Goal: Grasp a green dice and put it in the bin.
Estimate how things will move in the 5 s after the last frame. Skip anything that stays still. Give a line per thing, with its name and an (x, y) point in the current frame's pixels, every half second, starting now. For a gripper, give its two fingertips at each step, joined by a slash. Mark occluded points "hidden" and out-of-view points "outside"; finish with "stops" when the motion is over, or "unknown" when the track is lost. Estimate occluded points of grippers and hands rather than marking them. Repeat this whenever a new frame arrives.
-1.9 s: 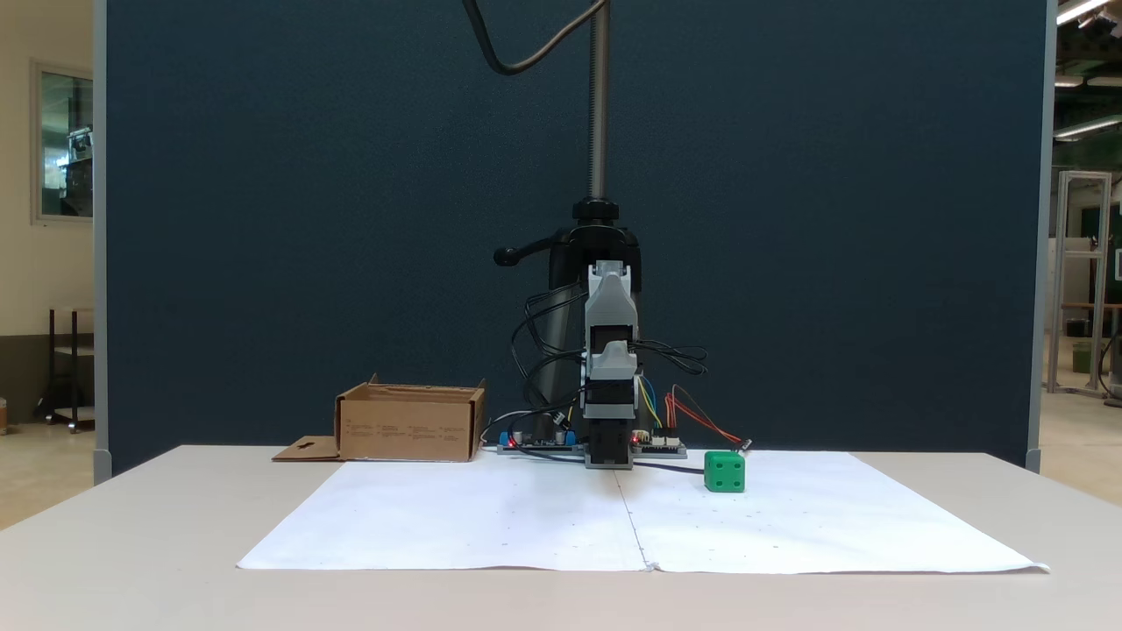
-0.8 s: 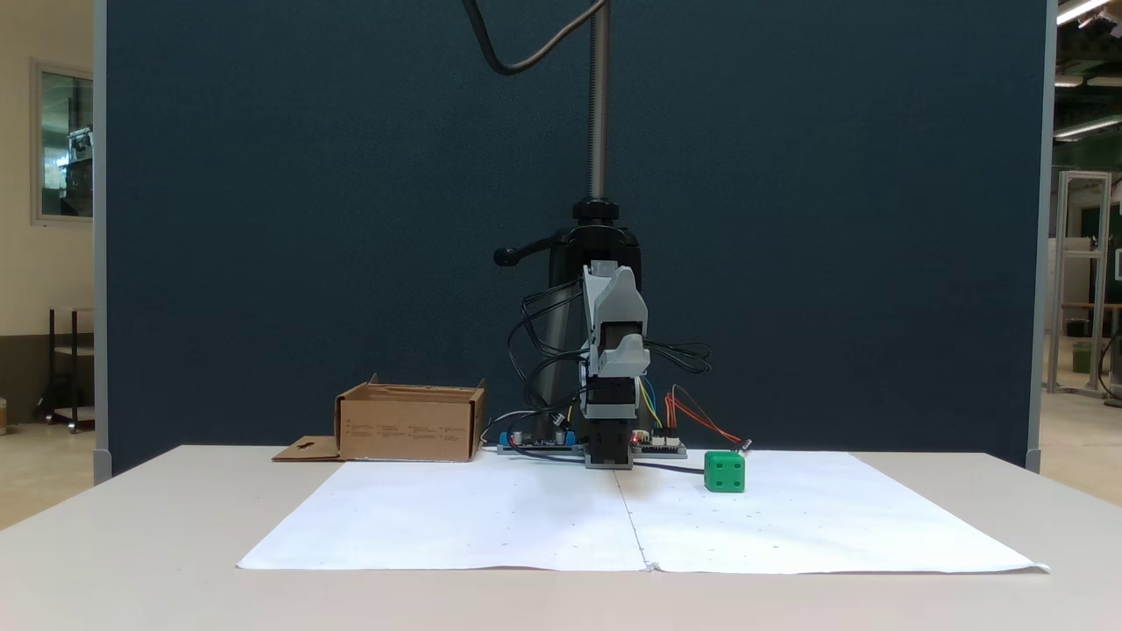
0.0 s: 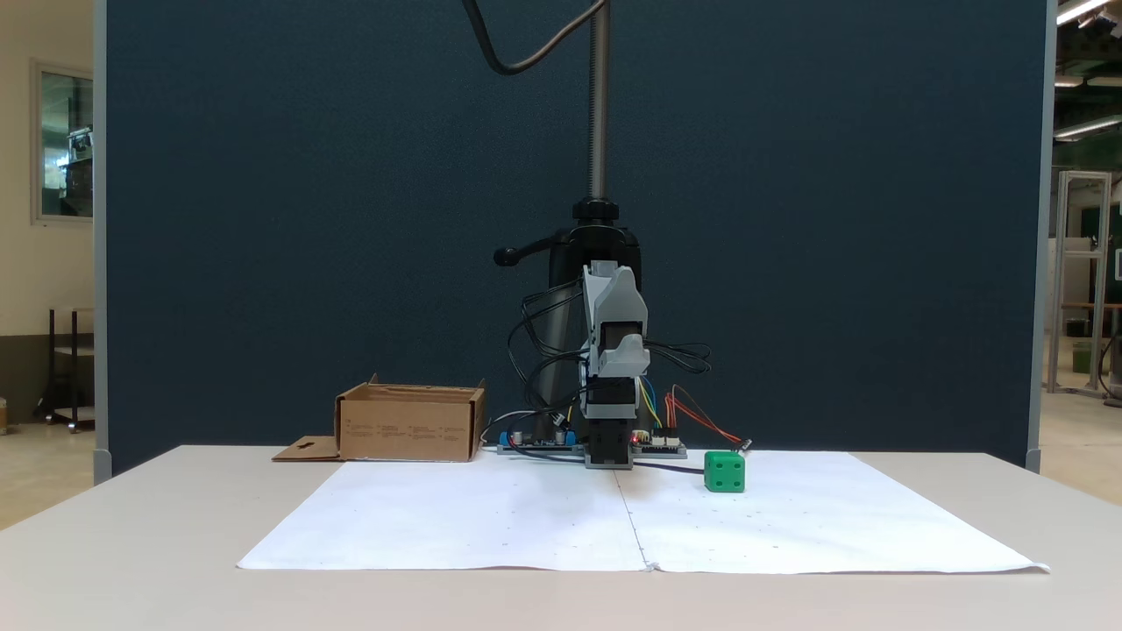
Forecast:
gray robot gripper: (626, 270)/(633, 338) (624, 291)/(633, 356) (621, 295)/(631, 372) (640, 277)/(656, 353) (670, 359)/(660, 379) (690, 379)/(673, 385) (707, 378)/(690, 381) (720, 380)/(704, 381) (717, 394)/(708, 396) (717, 407)/(713, 407) (720, 432)/(716, 430)

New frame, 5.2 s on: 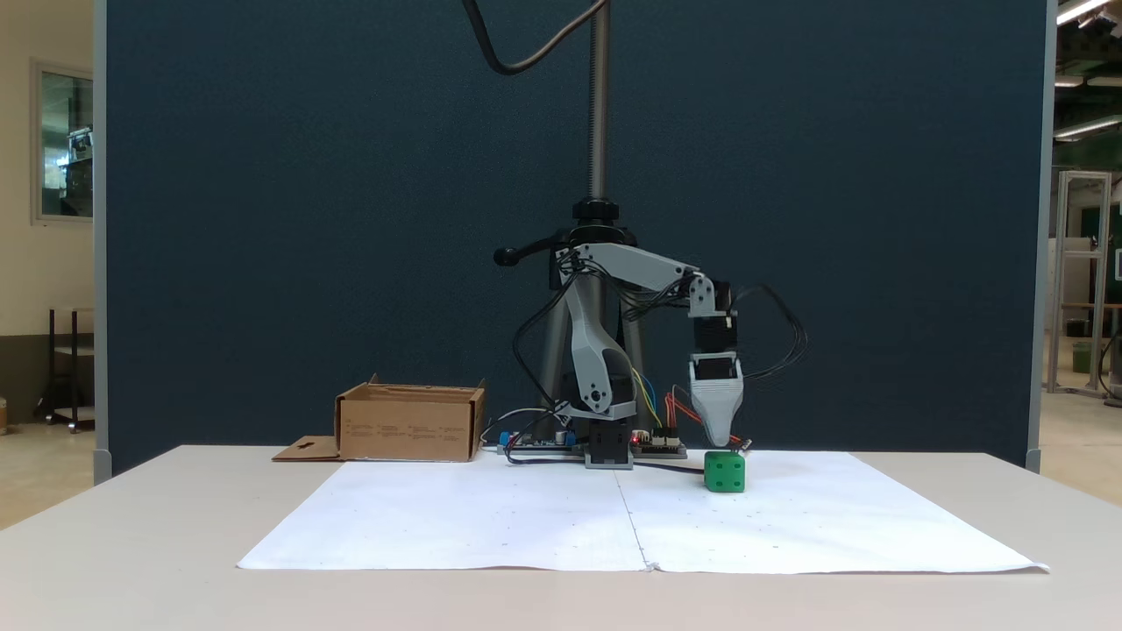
green dice: (724, 471) (724, 471) (724, 471) (724, 471) (724, 471) (724, 471) (719, 464) (693, 420) (569, 371) (448, 352) (415, 352)
gray robot gripper: (721, 445)/(717, 443) (728, 461)/(722, 457) (722, 475)/(718, 471) (722, 485)/(719, 478) (724, 490)/(721, 481) (724, 490)/(720, 482) (717, 484)/(719, 476) (685, 435)/(702, 433) (545, 380)/(583, 389) (420, 355)/(464, 372) (391, 352)/(431, 370)

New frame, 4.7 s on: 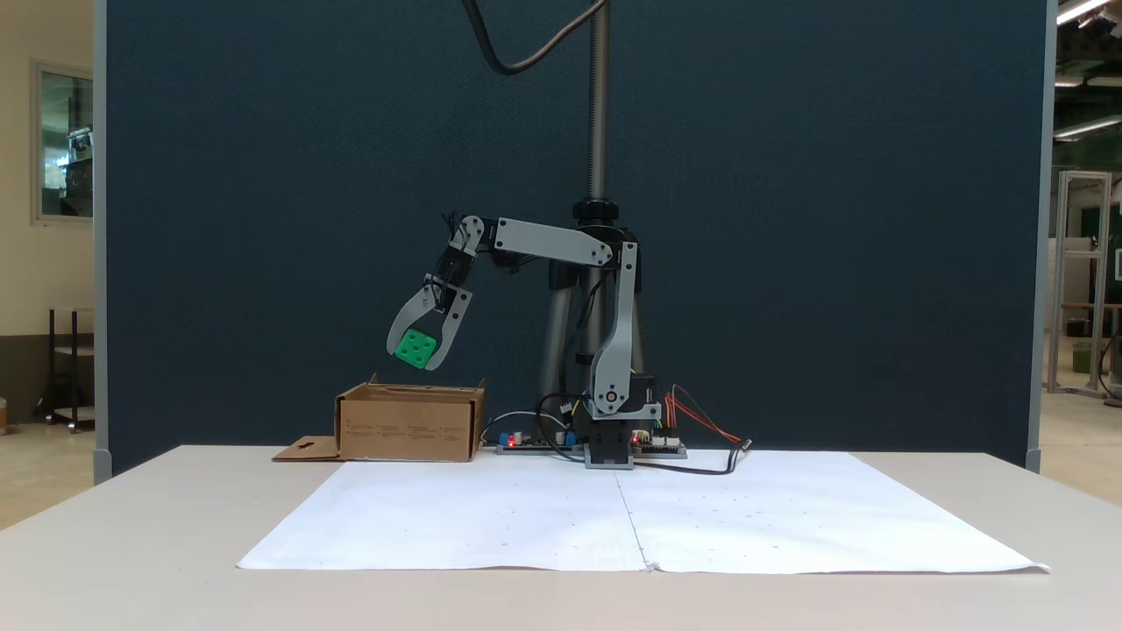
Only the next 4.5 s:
gray robot gripper: (391, 351)/(431, 368) (391, 352)/(431, 372) (365, 326)/(424, 363) (504, 349)/(532, 398) (614, 391)/(618, 446) (614, 437)/(618, 489) (618, 397)/(621, 463) (615, 353)/(621, 427) (614, 316)/(620, 390) (617, 300)/(622, 372)

